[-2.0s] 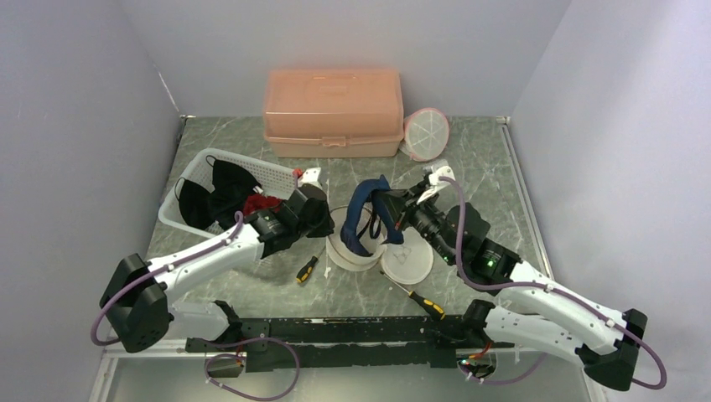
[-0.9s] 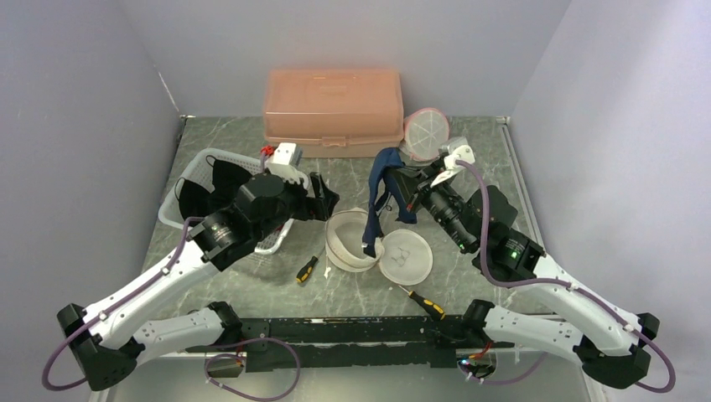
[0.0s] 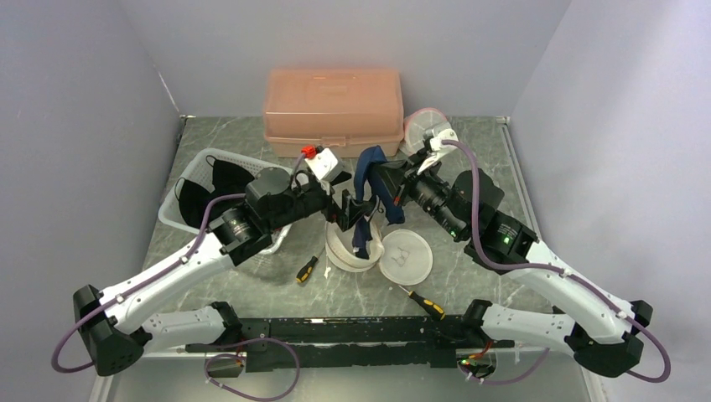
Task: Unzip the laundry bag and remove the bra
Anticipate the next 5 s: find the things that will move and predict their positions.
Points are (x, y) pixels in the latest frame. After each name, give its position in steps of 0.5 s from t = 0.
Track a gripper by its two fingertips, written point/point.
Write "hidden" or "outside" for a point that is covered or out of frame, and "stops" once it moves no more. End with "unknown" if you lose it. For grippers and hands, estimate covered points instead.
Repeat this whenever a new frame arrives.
navy blue bra: (374, 193) (368, 185) (361, 175) (363, 184) (365, 186) (364, 186) (362, 184) (360, 182) (359, 181) (348, 184) (334, 214)
robot's left gripper: (352, 176)/(373, 203) (352, 177)/(354, 179) (351, 169)/(351, 169) (352, 170)/(377, 191) (357, 170)/(378, 196) (359, 165)/(384, 189) (358, 163)/(379, 180) (374, 172)/(374, 172) (366, 175)/(366, 175) (345, 181)/(345, 181) (323, 219)/(323, 219)
robot's right gripper: (376, 164)/(377, 163) (377, 162)/(378, 161) (378, 147)/(379, 146) (371, 146)/(372, 146) (372, 146)/(373, 146) (366, 145)/(367, 145) (363, 148)/(364, 148) (357, 148)/(369, 148) (358, 153)/(391, 150) (396, 168)/(426, 157) (379, 190)/(392, 159)

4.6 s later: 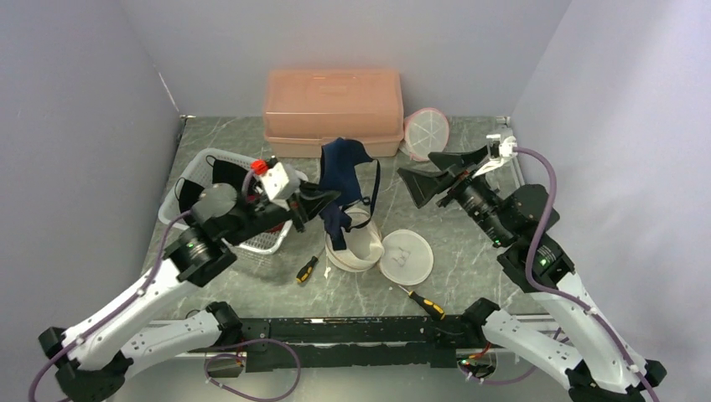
navy blue bra: (345, 185) (331, 222) (340, 223) (345, 221) (347, 221) (351, 220) (356, 227) (361, 234) (360, 235) (317, 193) (251, 160)
robot's left gripper: (340, 190)/(340, 190) (324, 226)/(324, 226) (331, 230)/(331, 230) (342, 226)/(342, 226) (340, 225)/(340, 225) (331, 202)/(338, 244) (323, 185)/(334, 227) (360, 202)/(365, 237) (364, 228)/(363, 229) (321, 182)/(322, 182) (230, 110)/(231, 110)
robot's right gripper: (399, 168)/(428, 153) (373, 192)/(382, 161) (372, 203)/(365, 172) (353, 197)/(350, 176) (348, 190)/(348, 179) (358, 182)/(358, 182) (365, 190)/(365, 189) (366, 202)/(366, 200) (365, 211)/(366, 205) (383, 197)/(407, 166) (380, 203)/(406, 186)

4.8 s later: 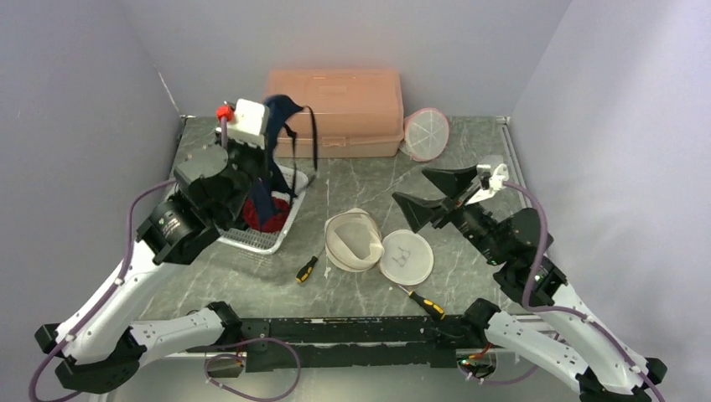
navy blue bra: (276, 155) (233, 168) (240, 188) (241, 206) (244, 202) (246, 203) (245, 211) (242, 212) (242, 211) (240, 212) (236, 209)
robot's left gripper: (265, 131)/(266, 132) (210, 117)/(211, 117) (220, 154)/(221, 154) (217, 192)/(218, 191) (235, 182)/(236, 181) (233, 199)/(234, 198) (213, 209)/(228, 185) (223, 194)/(227, 190) (247, 212)/(258, 203) (308, 201)/(333, 205) (331, 211)/(353, 226)
robot's right gripper: (393, 192)/(421, 169) (372, 214)/(395, 199) (376, 218)/(398, 203) (376, 218)/(398, 204) (377, 220)/(399, 206) (375, 221)/(397, 206) (377, 220)/(400, 205) (375, 220)/(398, 205) (378, 216)/(403, 206) (398, 224)/(425, 226) (398, 230)/(425, 235)

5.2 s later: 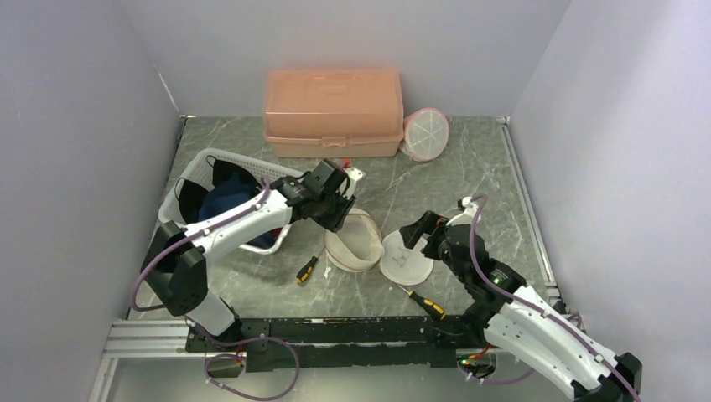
round cream mesh laundry bag: (375, 245) (371, 246) (360, 242) (359, 242) (356, 237) (362, 223) (368, 209) (368, 209) (363, 222) (361, 226) (360, 229)
robot's left gripper: (333, 221)/(341, 227) (325, 226)/(325, 226) (321, 222)/(321, 222) (324, 221)/(324, 221) (329, 217)/(329, 217) (329, 218)/(329, 218) (338, 207)/(338, 207) (344, 191)/(344, 191) (343, 204)/(343, 204) (326, 222)/(346, 223) (351, 202)/(378, 210)
robot's right gripper: (402, 228)/(429, 237) (403, 235)/(429, 243) (412, 235)/(433, 244) (406, 246)/(420, 252) (409, 248)/(410, 248) (413, 243)/(413, 243) (418, 197)/(419, 197) (409, 187)/(410, 187) (400, 193)/(400, 193) (397, 209)/(398, 209) (398, 207)/(399, 207)

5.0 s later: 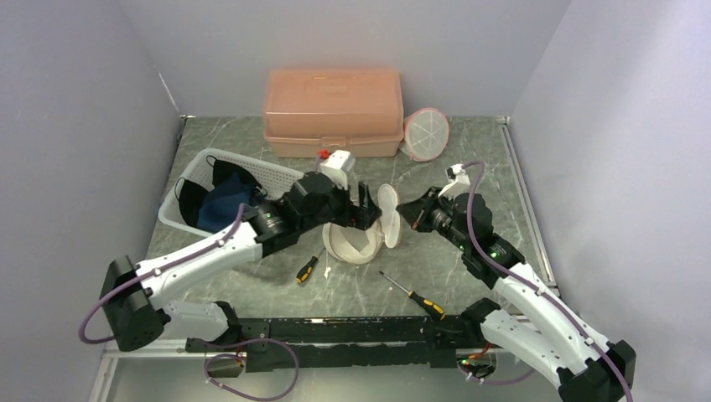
round cream mesh laundry bag: (360, 229) (362, 230) (362, 229) (360, 226) (354, 222) (349, 219) (349, 222) (348, 224) (347, 226) (355, 208) (356, 182)
robot's left gripper: (353, 203)/(380, 211) (373, 214)/(401, 227) (387, 217)/(392, 219) (387, 216)/(387, 216) (350, 206)/(350, 206) (333, 212)/(333, 212) (334, 212)/(334, 212) (333, 215)/(333, 215) (330, 215)/(330, 215) (300, 219)/(318, 213) (312, 217)/(329, 214)
robot's right gripper: (398, 207)/(399, 207) (395, 207)/(396, 207) (394, 208)/(394, 208) (401, 195)/(421, 201) (399, 220)/(414, 221) (374, 237)/(386, 236) (365, 230)/(374, 235) (356, 222)/(358, 229) (353, 230)/(354, 233) (370, 202)/(371, 202) (369, 181)/(370, 181)

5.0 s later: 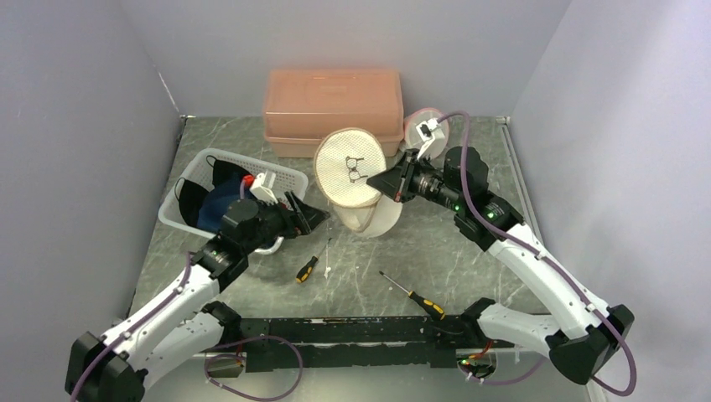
round cream mesh laundry bag: (357, 181) (356, 190) (360, 191) (365, 193) (374, 207) (370, 225) (362, 234) (363, 240) stops
robot's left gripper: (311, 216)/(328, 213) (330, 210)/(340, 214) (338, 214)/(343, 216) (346, 190)/(346, 190) (342, 226)/(342, 226) (336, 221)/(340, 220) (327, 226)/(336, 223) (320, 228)/(330, 226) (353, 226)/(361, 227) (357, 238)/(365, 238) (347, 232)/(355, 233)
robot's right gripper: (369, 180)/(369, 180) (374, 187)/(374, 186) (370, 188)/(370, 188) (382, 186)/(383, 186) (388, 212)/(389, 212) (389, 229)/(390, 229) (374, 235)/(375, 235) (375, 243)/(376, 243) (380, 253)/(380, 254) (380, 242)/(397, 246) (367, 238)/(373, 239)

